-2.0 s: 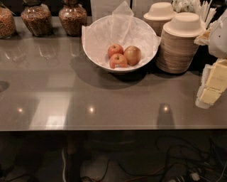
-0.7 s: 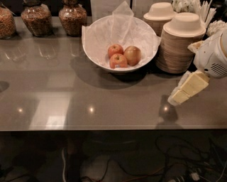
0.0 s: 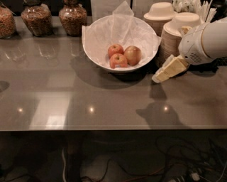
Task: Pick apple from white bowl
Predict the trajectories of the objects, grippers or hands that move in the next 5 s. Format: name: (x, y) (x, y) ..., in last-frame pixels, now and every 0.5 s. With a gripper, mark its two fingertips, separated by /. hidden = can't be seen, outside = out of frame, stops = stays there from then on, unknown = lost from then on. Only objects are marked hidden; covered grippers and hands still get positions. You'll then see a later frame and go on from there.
robot gripper: (155, 80)/(183, 30) (145, 67)/(169, 19) (134, 59)/(153, 10) (128, 62)/(139, 13) (127, 65)/(131, 19) (128, 68)/(128, 28) (129, 70)/(127, 35) (130, 69)/(128, 40) (132, 66)/(131, 42) (134, 66)/(133, 41) (136, 65)/(137, 38)

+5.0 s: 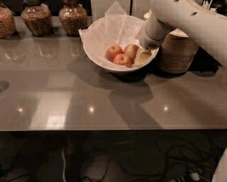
robot gripper: (136, 65)/(137, 38) (140, 62)/(142, 34) (145, 60)/(147, 31) (143, 55)/(146, 31) (142, 51)/(145, 31) (139, 49)/(143, 32) (134, 53)/(138, 35) (131, 56)/(135, 37) (129, 58)/(134, 38) (128, 59)/(133, 39) (128, 61)/(132, 41)

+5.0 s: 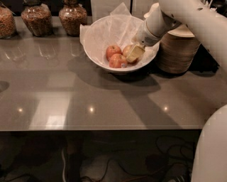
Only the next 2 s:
large red-yellow apple: (131, 54) (131, 54) (131, 54) (134, 52) (140, 48)
robot gripper: (128, 61)/(132, 41) (128, 64)/(133, 44) (128, 65)/(132, 46) (131, 63)/(135, 44) (137, 59)/(143, 39)

